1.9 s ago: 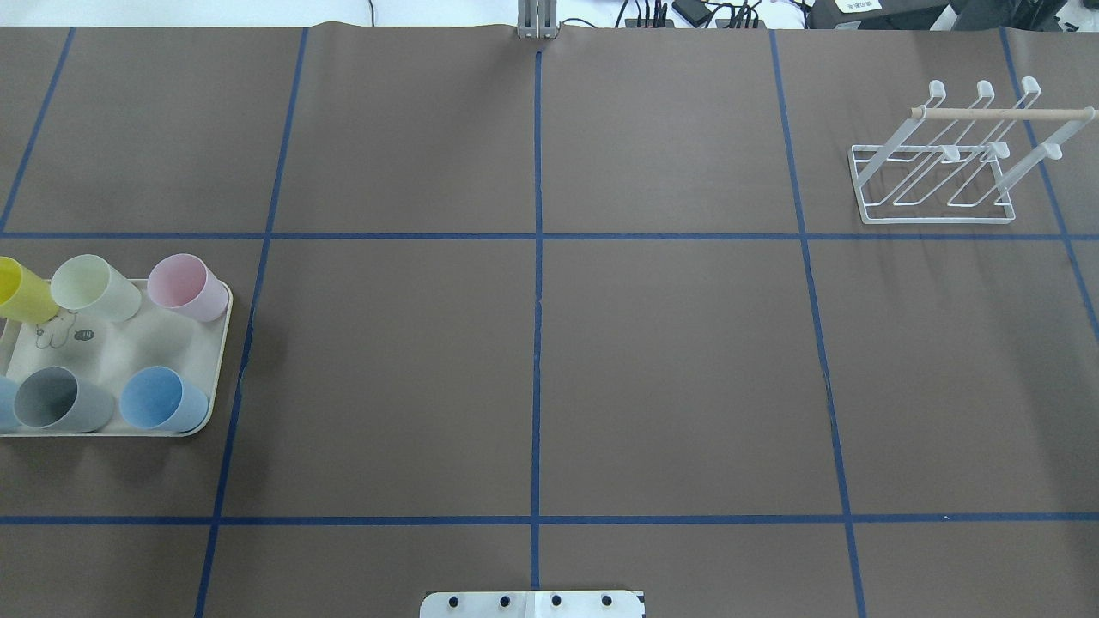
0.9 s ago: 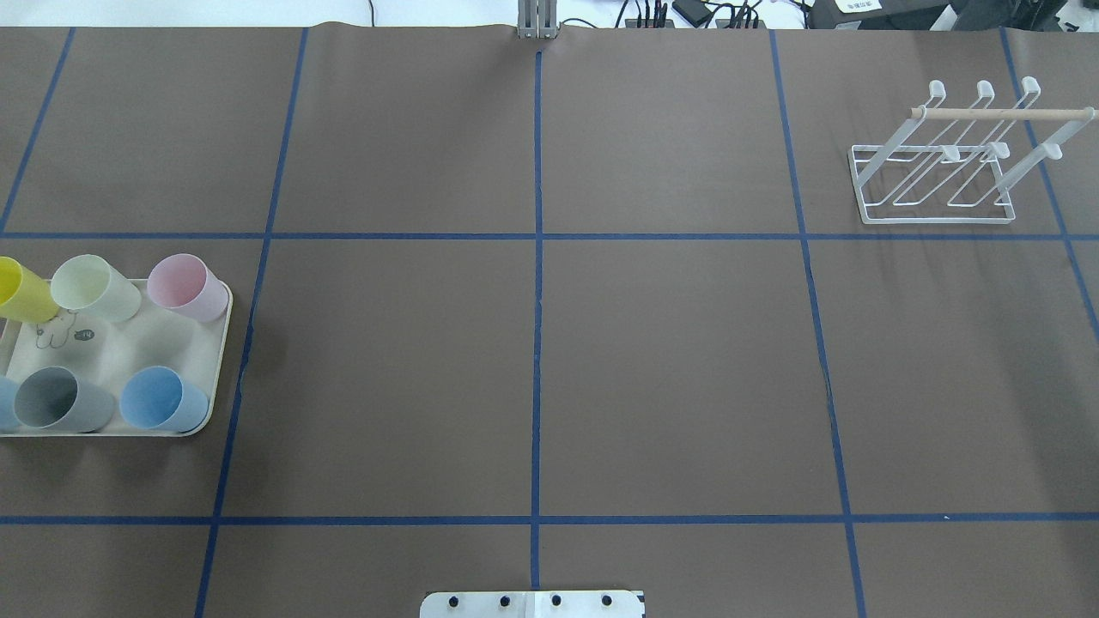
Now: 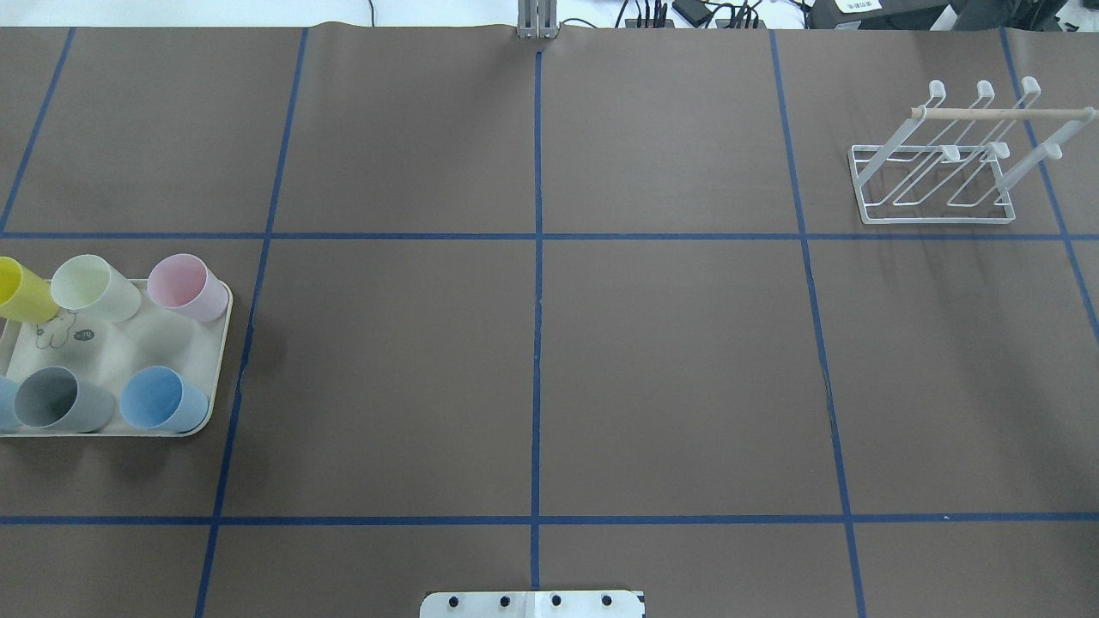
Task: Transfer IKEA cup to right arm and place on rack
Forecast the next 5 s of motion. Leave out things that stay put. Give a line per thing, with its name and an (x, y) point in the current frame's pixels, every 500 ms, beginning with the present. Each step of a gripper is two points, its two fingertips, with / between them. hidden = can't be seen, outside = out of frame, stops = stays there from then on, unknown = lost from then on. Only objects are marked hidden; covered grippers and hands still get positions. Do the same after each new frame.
yellow cup: (24, 290) (24, 290) (24, 290) (24, 290) (24, 290) (24, 290) (24, 288) (17, 269) (10, 225) (55, 200) (200, 213)
robot's left gripper: outside outside outside outside outside outside outside outside outside outside (121, 194)/(122, 194)
robot's right gripper: outside outside (990, 246)/(1048, 222) (883, 282)/(936, 260) (872, 286)/(926, 263) (872, 286)/(925, 264) (870, 286)/(923, 263) (852, 277)/(904, 253) (770, 266)/(814, 233) (653, 276)/(696, 228) (562, 340)/(592, 274)

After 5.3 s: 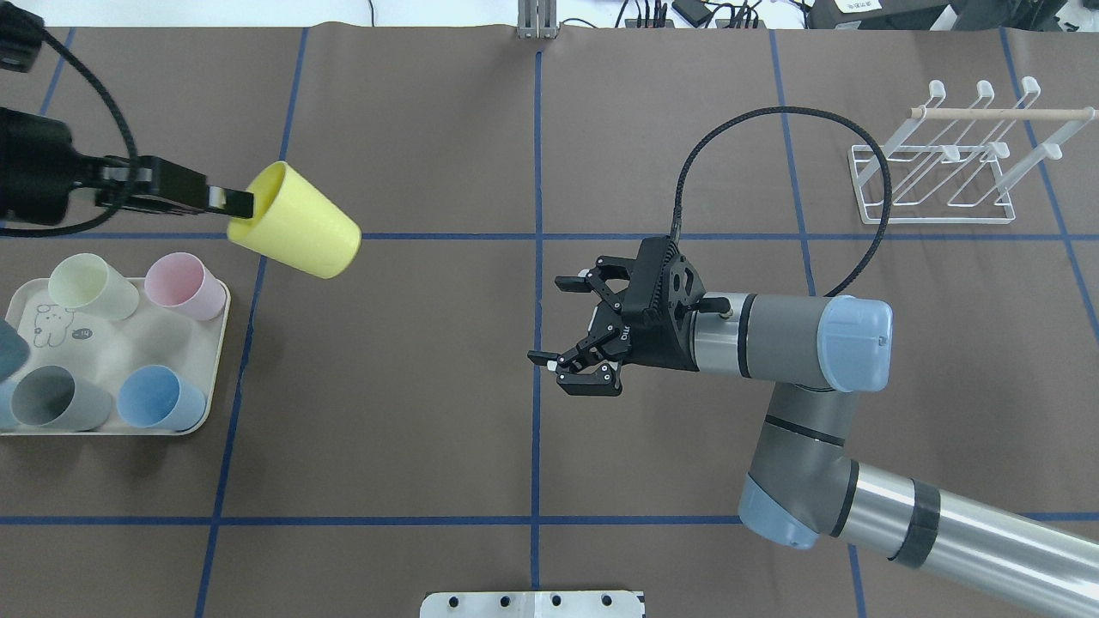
yellow cup: (297, 221) (369, 251) (441, 280) (505, 306) (507, 307) (510, 309) (509, 312) (509, 315) (536, 299) (600, 237) (737, 139)
robot's left gripper: (253, 209)/(254, 209) (421, 261)/(422, 261) (452, 287)/(454, 286) (463, 301)/(464, 300) (467, 301)/(468, 301) (467, 303)/(468, 303) (467, 304)/(469, 304) (461, 303)/(477, 299) (392, 281)/(440, 270) (214, 255)/(272, 266) outside/(63, 254)
robot's right gripper: (533, 353)/(558, 286) (521, 358)/(545, 289) (515, 362)/(539, 292) (512, 365)/(535, 293) (510, 366)/(533, 294) (509, 367)/(533, 294) (507, 363)/(527, 298) (508, 358)/(525, 305) (526, 353)/(543, 301) (592, 281)/(612, 235) (716, 173)/(737, 125)

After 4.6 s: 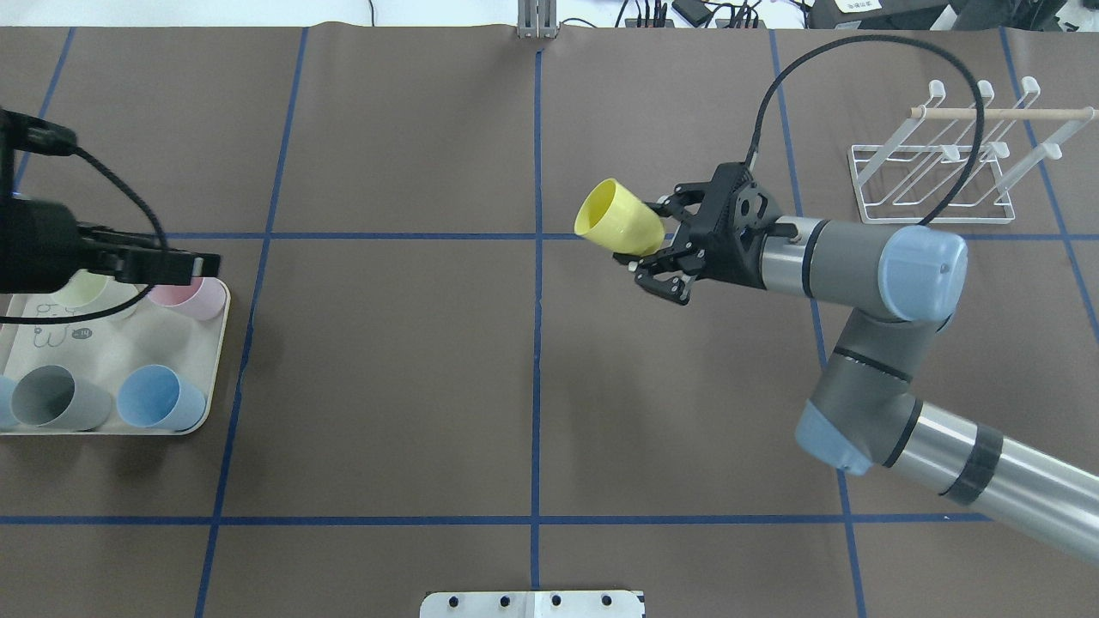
yellow cup: (618, 218) (772, 116) (922, 42) (1028, 14) (1032, 40) (1009, 73) (998, 88) (985, 97) (973, 107) stops
robot's left gripper: (164, 247)/(225, 266) outside/(17, 249) outside stops
robot's right gripper: (614, 258)/(634, 213) (756, 151)/(776, 100) (976, 55)/outside (1088, 4)/outside (1095, 34)/outside (1066, 61)/(1034, 21) (1063, 70)/(1031, 33) (1052, 79)/(1019, 42) (1040, 86)/(1007, 51) (1044, 95)/(998, 47) (1010, 73)/(969, 20)

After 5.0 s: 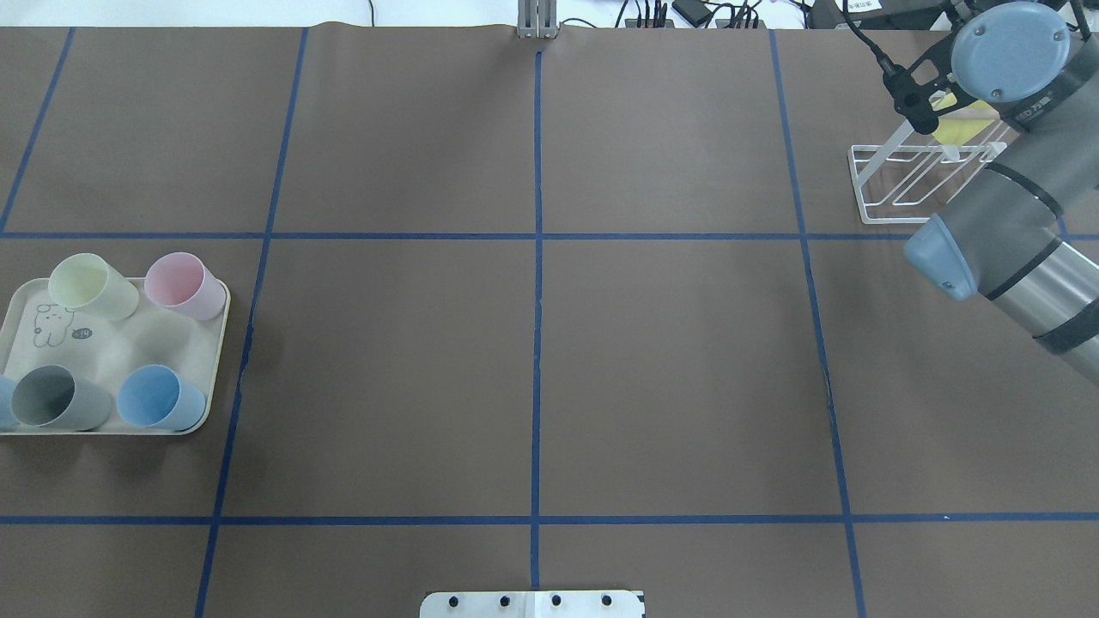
off-white cup: (94, 287) (94, 287) (94, 287) (94, 287) (94, 287) (94, 286) (93, 282) (92, 278) (84, 264) (61, 219) (188, 214)
robot's left gripper: outside outside outside outside/(31, 258) (20, 242)/(70, 260) (41, 252)/(75, 265) (58, 263)/(76, 270) (65, 269)/(68, 270) (44, 248)/(45, 248) (6, 198)/(7, 198) (98, 184)/(99, 183)
robot's right gripper: (1001, 74)/(962, 19) (889, 117)/(885, 44) (753, 174)/(786, 103) (633, 232)/(681, 173) (613, 255)/(660, 195) (612, 256)/(660, 197) (613, 257)/(660, 198) (613, 258)/(659, 199) (605, 273)/(650, 213) (580, 305)/(624, 243) (511, 336)/(551, 272)

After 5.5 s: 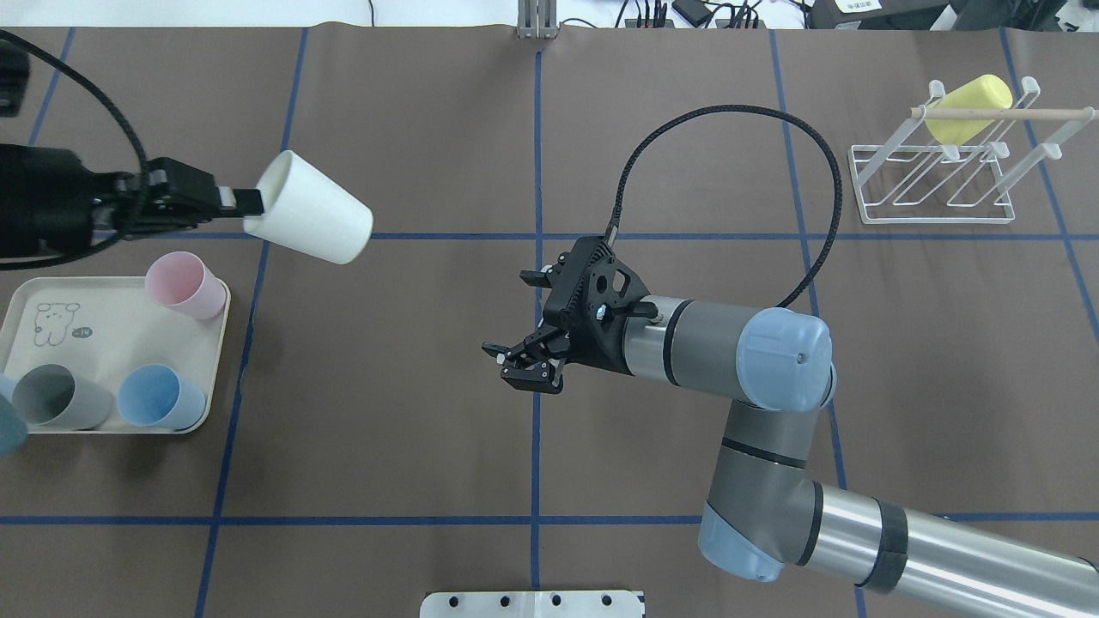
off-white cup: (309, 209) (375, 242) (440, 274) (452, 289) (464, 303) (474, 316) (474, 312) (480, 300) (490, 285) (534, 247) (641, 168)
robot's left gripper: (259, 204)/(259, 204) (363, 245)/(363, 244) (407, 288)/(408, 287) (421, 312)/(421, 312) (429, 312)/(430, 311) (430, 311)/(431, 311) (431, 310)/(432, 310) (423, 304)/(437, 297) (360, 287)/(407, 272) (197, 267)/(255, 278) outside/(57, 264)
robot's right gripper: (489, 347)/(523, 281) (475, 353)/(509, 285) (471, 358)/(503, 287) (468, 359)/(500, 288) (467, 362)/(499, 290) (466, 361)/(497, 291) (466, 358)/(496, 292) (465, 350)/(490, 297) (466, 345)/(491, 293) (510, 285)/(536, 237) (598, 211)/(619, 160)

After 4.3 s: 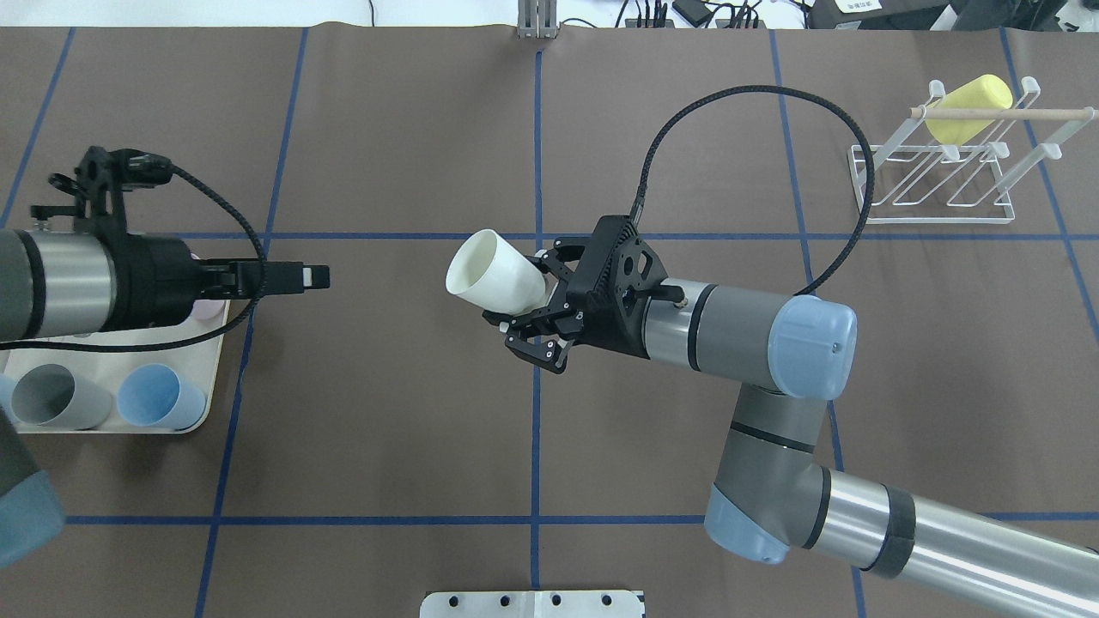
off-white cup: (496, 275) (603, 196) (711, 117) (854, 68) (960, 41) (987, 37) (974, 51) (959, 64) (944, 75) (921, 98) (916, 105)
robot's left gripper: (266, 276)/(321, 277) (62, 243)/(124, 270) outside outside outside stops
robot's right gripper: (489, 313)/(515, 264) (561, 238)/(584, 190) (690, 153)/(706, 97) (879, 86)/(879, 28) (1003, 48)/outside (1035, 47)/(1007, 4) (1011, 59)/(986, 19) (992, 72)/(967, 32) (982, 80)/(957, 42) (976, 85)/(947, 45) (977, 87)/(940, 35)

